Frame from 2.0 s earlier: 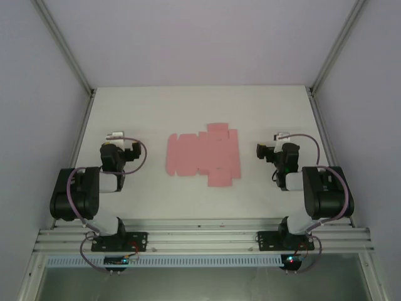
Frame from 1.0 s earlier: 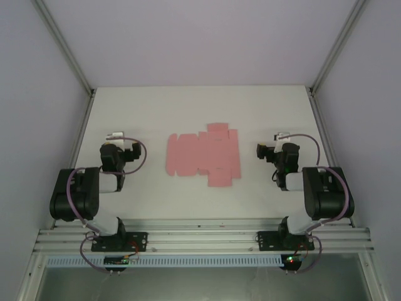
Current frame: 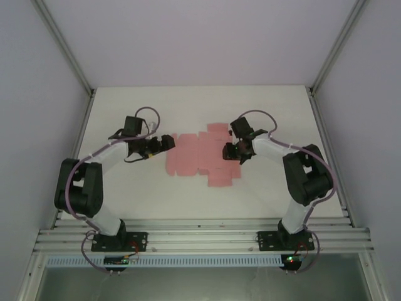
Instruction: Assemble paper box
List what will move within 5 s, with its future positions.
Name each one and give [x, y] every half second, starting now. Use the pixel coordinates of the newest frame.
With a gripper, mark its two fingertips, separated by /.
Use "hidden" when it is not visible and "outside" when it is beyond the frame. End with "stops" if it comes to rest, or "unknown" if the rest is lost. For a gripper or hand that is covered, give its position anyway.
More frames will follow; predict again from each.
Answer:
pink paper box: [205, 155] [204, 154] [202, 152] [206, 140] [209, 128] [210, 130] [207, 145] [206, 155] [206, 163] stops
robot's left gripper: [159, 150]/[174, 144] [164, 154]/[178, 149] [177, 149]/[182, 147] [181, 130]/[181, 130] [178, 121]/[178, 122] [177, 121]/[177, 122] [149, 142]/[167, 139] [145, 145]/[163, 140] [145, 148]/[163, 143] [160, 140]/[177, 137] [172, 144]/[189, 143]
robot's right gripper: [226, 157]/[233, 157] [227, 159]/[233, 159] [226, 157]/[232, 158] [232, 138]/[245, 139] [242, 135]/[250, 134] [245, 135]/[245, 135] [236, 154]/[237, 154] [228, 131]/[229, 131] [213, 141]/[213, 140] stops

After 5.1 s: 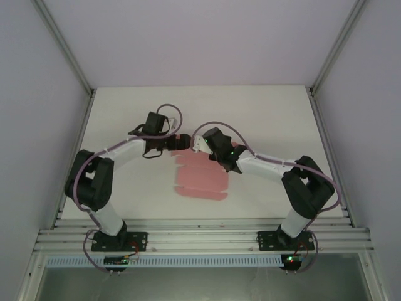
robot's left gripper: [173, 143]/[191, 142] [161, 145]/[176, 142] [169, 145]/[175, 144] [174, 144]/[177, 143] [177, 146]/[178, 146] [190, 149]/[190, 149] [194, 156]/[195, 157] [163, 138]/[183, 145] [143, 147]/[161, 143] [164, 140]/[178, 139] [171, 152]/[184, 154]
robot's right gripper: [215, 142]/[215, 141] [219, 140]/[220, 140] [220, 143]/[220, 143] [222, 144]/[222, 143] [222, 144]/[222, 143] [224, 144]/[224, 144] [220, 147]/[221, 146] [218, 143]/[219, 142] [212, 141]/[212, 141] stops

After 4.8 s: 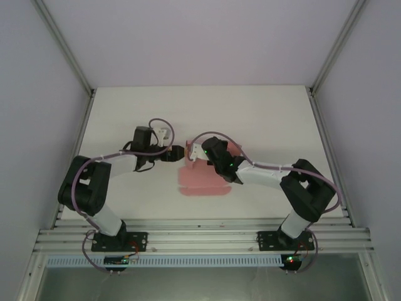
pink paper box: [207, 165] [207, 166] [207, 166] [207, 167] [205, 168] [202, 169] [199, 170] [198, 171] [198, 168] [197, 165] [197, 161]
robot's left gripper: [172, 149]/[185, 150] [177, 153]/[186, 156] [183, 152]/[192, 156] [186, 154]/[194, 158] [188, 151]/[191, 152] [189, 150]/[190, 151] [189, 151]/[191, 152] [189, 150]/[193, 151] [191, 147]/[192, 147] [182, 143]/[182, 143] [179, 145]/[180, 145]
robot's right gripper: [213, 143]/[213, 142] [212, 144]/[213, 144] [211, 147]/[211, 146] [212, 148]/[212, 148] [213, 151]/[214, 149] [205, 153]/[219, 136] [201, 135]/[215, 126] [198, 148]/[209, 139] [197, 145]/[208, 137] [216, 130]/[236, 122] [216, 141]/[236, 132]

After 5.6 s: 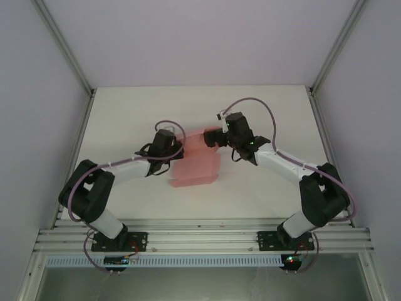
robot's right gripper: [207, 135]/[227, 129] [220, 142]/[242, 137] [229, 150]/[250, 146] [212, 145]/[232, 140] [215, 147]/[236, 140] [245, 136]/[267, 133] [218, 143]/[235, 140] [208, 148]/[225, 142] [219, 151]/[233, 142] [204, 147]/[213, 139] [211, 134]/[212, 133]

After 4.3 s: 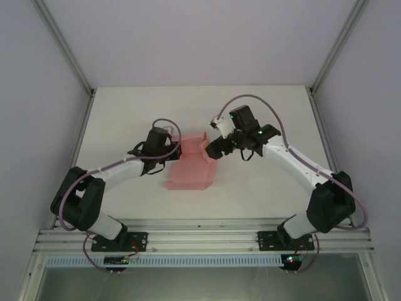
pink paper box: [192, 160] [196, 157] [199, 153] [201, 150] [202, 151] [201, 152] [200, 153] [187, 162] [189, 164] [196, 164] [202, 162]
robot's left gripper: [180, 147]/[181, 147] [178, 148]/[179, 148] [175, 145]/[176, 145] [175, 143]/[176, 143] [178, 144]/[179, 144] [180, 146]/[181, 146] [182, 144]/[183, 144] [184, 143]/[185, 144] [192, 152]/[193, 153] [195, 145]/[198, 153] [196, 145]/[199, 153]
robot's right gripper: [208, 151]/[220, 140] [210, 139]/[210, 138] [213, 131]/[214, 131] [212, 126]/[213, 125] [213, 129]/[219, 123] [212, 134]/[225, 125] [210, 133]/[229, 123] [254, 137]/[276, 140] [257, 152]/[279, 156] [257, 155]/[278, 159] [255, 156]/[276, 161]

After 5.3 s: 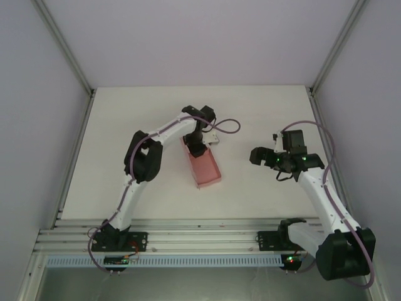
pink paper box: [202, 162] [211, 144] [212, 142] [217, 138] [215, 138] [214, 140] [213, 139] [214, 141] [214, 142] [213, 142] [208, 140]
robot's left gripper: [197, 152]/[198, 155] [201, 129]/[201, 129] [203, 126]/[203, 126] [201, 121]/[202, 121] [199, 119]/[207, 121] [194, 126]/[201, 127] [193, 123]/[200, 125] [195, 125]/[203, 127] [194, 125]/[206, 128] [191, 127]/[196, 128] [192, 126]/[192, 126]
robot's right gripper: [254, 157]/[274, 162] [236, 153]/[256, 156] [233, 131]/[243, 133] [234, 134]/[238, 135] [236, 134]/[237, 134] [233, 134]/[234, 134] [231, 134]/[232, 134] stops

